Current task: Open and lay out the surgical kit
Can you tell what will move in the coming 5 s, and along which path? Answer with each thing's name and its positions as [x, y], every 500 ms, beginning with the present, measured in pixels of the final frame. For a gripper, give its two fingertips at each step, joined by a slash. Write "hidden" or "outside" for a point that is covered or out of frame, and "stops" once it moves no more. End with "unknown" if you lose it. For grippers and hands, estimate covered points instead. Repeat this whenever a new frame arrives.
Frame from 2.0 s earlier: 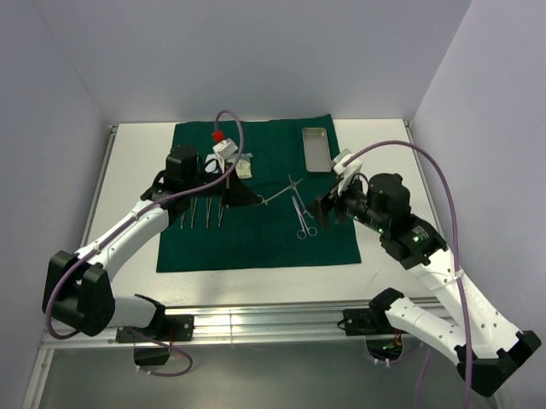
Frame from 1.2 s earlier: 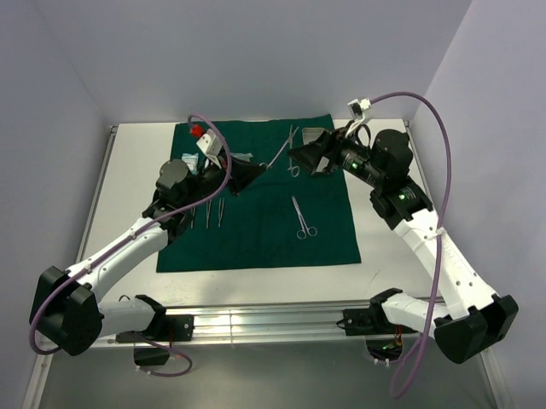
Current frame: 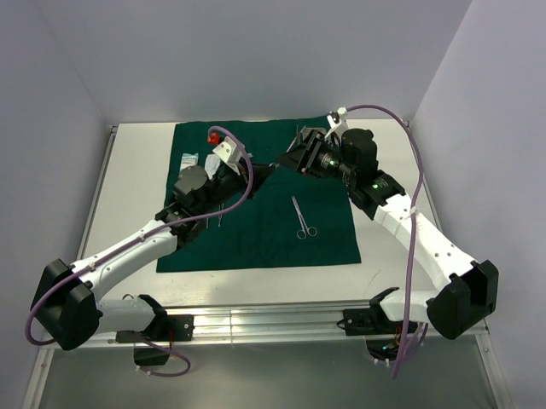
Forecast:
right gripper: [277, 160]/[298, 172] [281, 156]/[304, 172] [279, 155]/[300, 171] [281, 157]/[296, 169] [283, 158]/[294, 168] [283, 158]/[294, 168] [281, 158]/[293, 167] [281, 158]/[293, 167] [280, 159]/[294, 169] [280, 159]/[298, 171] [293, 150]/[311, 168]

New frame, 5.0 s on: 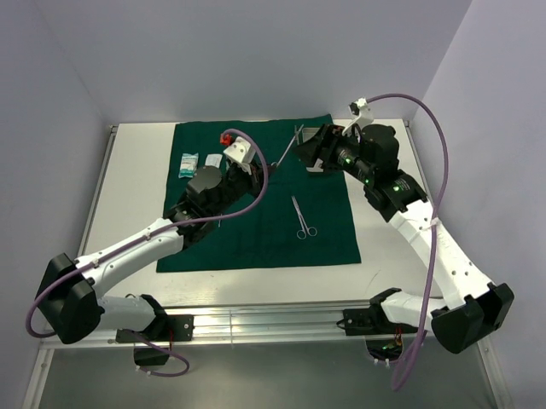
steel hemostat forceps: [293, 150] [296, 151] [294, 151] [291, 150] [292, 148] [295, 149] [297, 150] [296, 151] [293, 153] [291, 156] [305, 175]
left gripper: [277, 169]/[276, 165] [281, 169]/[280, 165] [280, 168]/[279, 165] [279, 165]/[277, 162] [279, 165]/[277, 162] [281, 167]/[279, 164] [282, 168]/[281, 165] [282, 167]/[280, 164] [279, 174]/[280, 166] [274, 191]/[284, 171] [242, 184]/[254, 165]
right gripper: [293, 150]/[311, 168] [288, 149]/[304, 166] [284, 151]/[301, 165] [283, 153]/[300, 166] [280, 155]/[300, 167] [283, 154]/[302, 168] [286, 153]/[303, 169] [285, 155]/[300, 168] [282, 158]/[294, 167] [283, 159]/[290, 165] [301, 179]/[306, 182]

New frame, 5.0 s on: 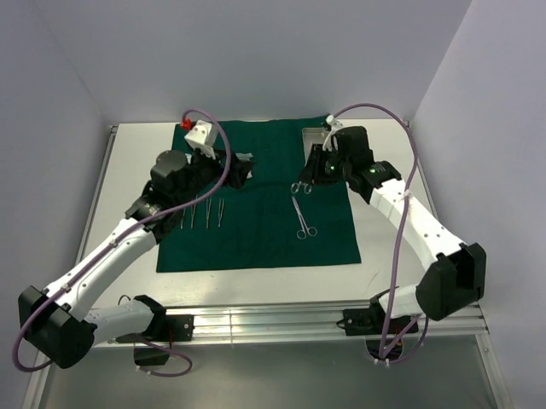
steel hemostat forceps: [305, 173] [316, 205] [271, 202] [258, 204] [254, 210] [255, 214] stops
left gripper: [243, 184]/[255, 164] [233, 189]/[242, 176] [214, 175]/[203, 149] [208, 173]/[189, 144] [206, 176]/[187, 147] [207, 177]/[185, 148] stops
right gripper: [300, 177]/[305, 180] [313, 205]/[318, 206] [269, 203]/[274, 203] [255, 205]/[260, 205] [251, 210]/[256, 210] [251, 215]/[259, 215] [252, 209]/[271, 210] [287, 194]/[305, 192] [295, 220]/[308, 218] [298, 220]/[305, 218] [296, 217]/[302, 216]

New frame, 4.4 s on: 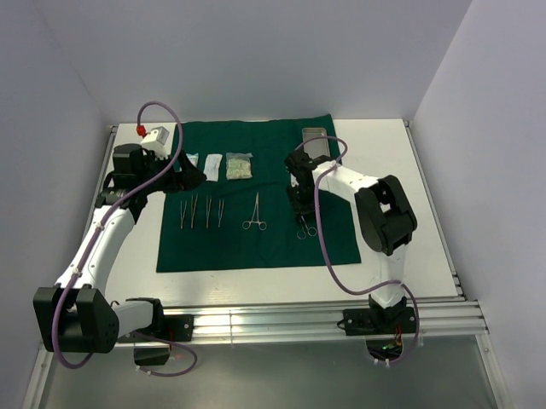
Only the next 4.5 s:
steel surgical scissors: [303, 220] [300, 217] [297, 213] [293, 208] [284, 213] stops
left gripper: [206, 178]/[184, 152] [206, 178]/[184, 152] [206, 178]/[184, 152] [206, 178]/[184, 152] [206, 179]/[186, 152] [206, 178]/[185, 152] [206, 179]/[185, 152] [205, 180]/[186, 154] [194, 166]/[180, 134] [183, 174]/[176, 140]
right gripper: [299, 221]/[305, 219] [296, 217]/[303, 216] [294, 214]/[300, 214] [290, 210]/[295, 210] [281, 215]/[286, 215] [280, 215]/[285, 215] [279, 213]/[285, 213] [274, 212]/[291, 210] [303, 178]/[320, 179] [338, 193]/[355, 197]

